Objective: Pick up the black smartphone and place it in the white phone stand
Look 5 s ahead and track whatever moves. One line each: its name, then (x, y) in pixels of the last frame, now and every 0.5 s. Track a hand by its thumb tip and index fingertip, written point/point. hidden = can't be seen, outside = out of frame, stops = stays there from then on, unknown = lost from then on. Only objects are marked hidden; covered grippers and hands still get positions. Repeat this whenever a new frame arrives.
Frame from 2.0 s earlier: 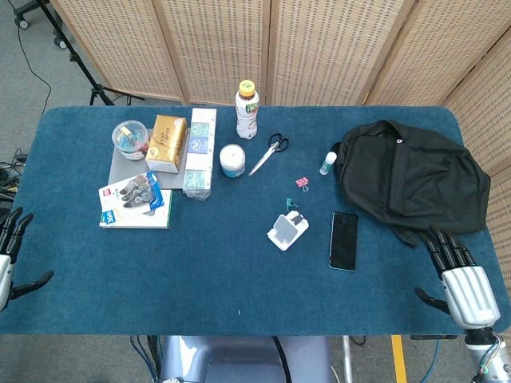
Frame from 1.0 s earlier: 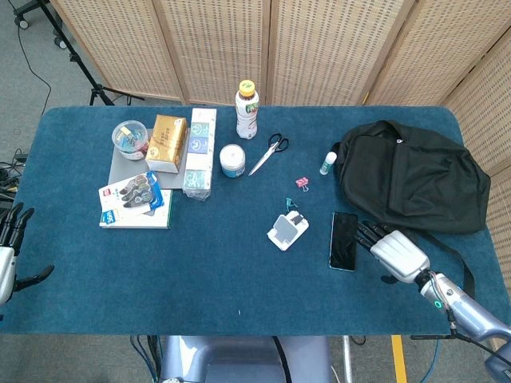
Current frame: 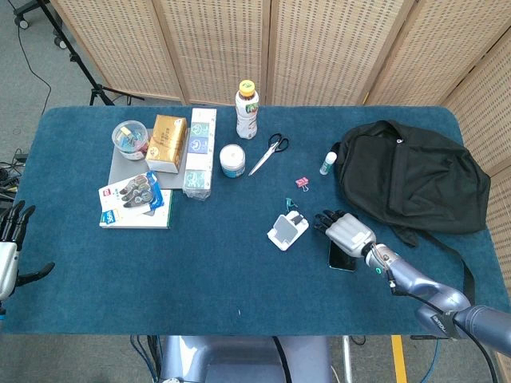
black smartphone: (343, 241) (343, 241) (343, 242) (351, 248) (366, 260) (379, 278) (383, 286) (383, 286) (383, 286) (384, 286) (381, 281)
left robot hand: (54, 263)/(35, 206) (54, 263)/(35, 205) (57, 263)/(39, 206) (59, 264)/(42, 207) (61, 265)/(45, 208) (62, 267)/(46, 209) (63, 269)/(48, 211) stops
right robot hand: (345, 259)/(314, 226) (339, 251)/(308, 225) (348, 250)/(317, 227) (362, 255)/(334, 233) (381, 267)/(357, 242) (392, 273)/(361, 236) (404, 290)/(371, 244) (393, 302)/(362, 258) (389, 307)/(359, 264) (385, 305)/(360, 270) (379, 298)/(358, 267)

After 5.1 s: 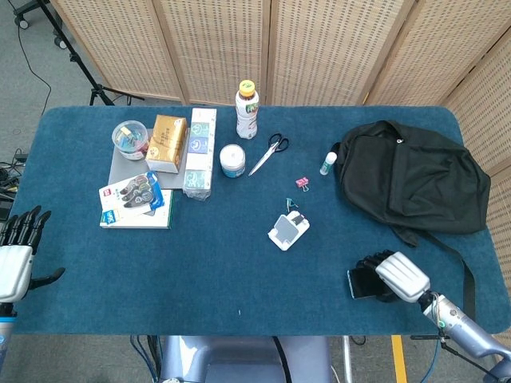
black smartphone: (380, 280) (354, 239) (325, 213) (303, 215) (288, 219) (289, 221) (289, 225) stops
left robot hand: (65, 268)/(50, 211) (61, 268)/(44, 211) (57, 268)/(39, 210) (56, 268)/(38, 210) stops
right robot hand: (378, 297)/(357, 266) (352, 255)/(326, 236) (323, 232)/(284, 225) (309, 228)/(266, 223) (299, 229)/(262, 216) (302, 231)/(267, 216) (303, 234)/(270, 218) (302, 236)/(271, 220) (303, 235)/(272, 221) (305, 235)/(274, 222) (304, 235)/(268, 219)

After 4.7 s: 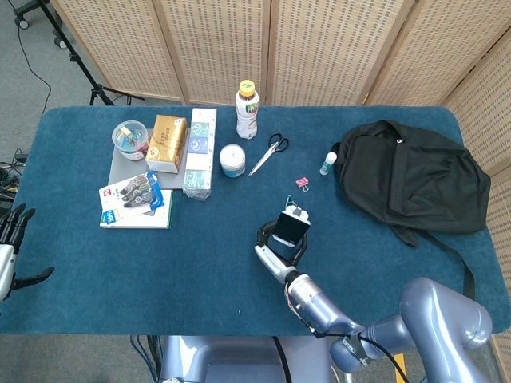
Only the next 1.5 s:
right robot hand: (306, 235)/(274, 223) (303, 235)/(263, 217) stops

